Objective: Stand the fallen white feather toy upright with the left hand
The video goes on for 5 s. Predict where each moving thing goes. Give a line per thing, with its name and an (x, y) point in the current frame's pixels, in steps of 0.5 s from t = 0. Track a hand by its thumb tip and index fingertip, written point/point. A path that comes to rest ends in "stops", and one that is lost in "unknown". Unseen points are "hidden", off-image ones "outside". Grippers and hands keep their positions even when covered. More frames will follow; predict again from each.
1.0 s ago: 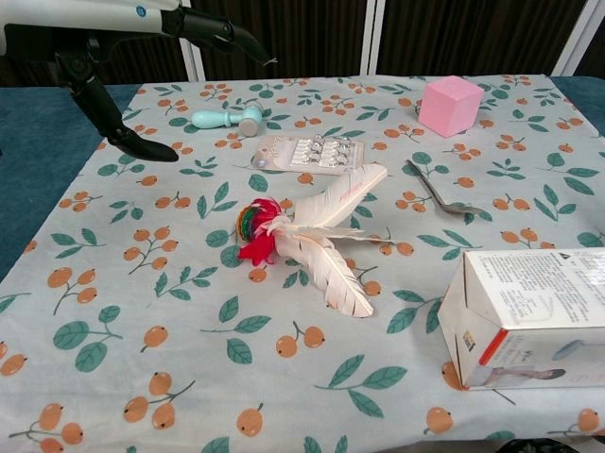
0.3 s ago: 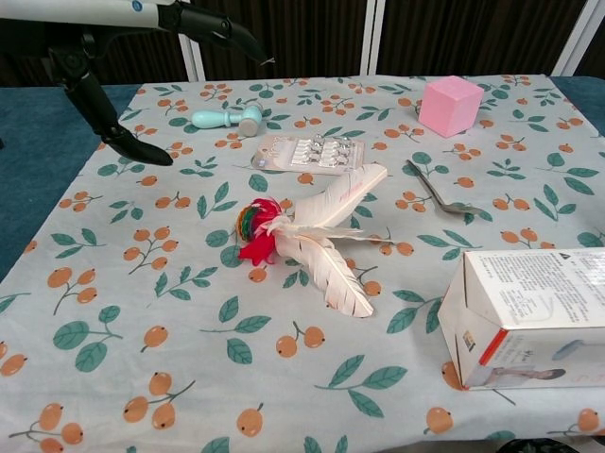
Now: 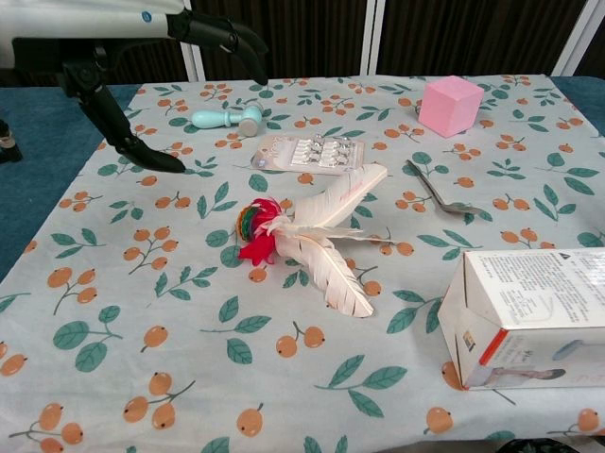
white feather shuttlecock toy: (308, 234) (308, 234) (308, 234) (308, 234) (308, 234) (308, 233) (305, 231) (299, 221) (289, 207) (261, 200) (214, 196)
silver and black robot hand: (182, 169)/(264, 82) (216, 231)/(292, 164) (279, 243)/(320, 203) (306, 242)/(334, 210) (331, 246)/(349, 223) (344, 231)/(352, 221) (340, 228)/(344, 221) (325, 198)/(330, 193) (290, 154)/(296, 151) (237, 116)/(243, 113) (193, 108)/(200, 103)

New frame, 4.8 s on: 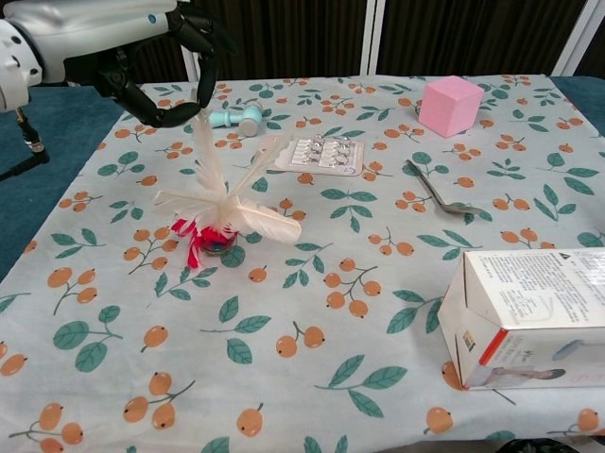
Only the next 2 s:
white feather shuttlecock toy: (223, 200) (201, 190) (188, 185) stops
silver and black robot hand: (198, 109)/(202, 105) (185, 107)/(196, 101) (166, 80)/(184, 42) outside outside

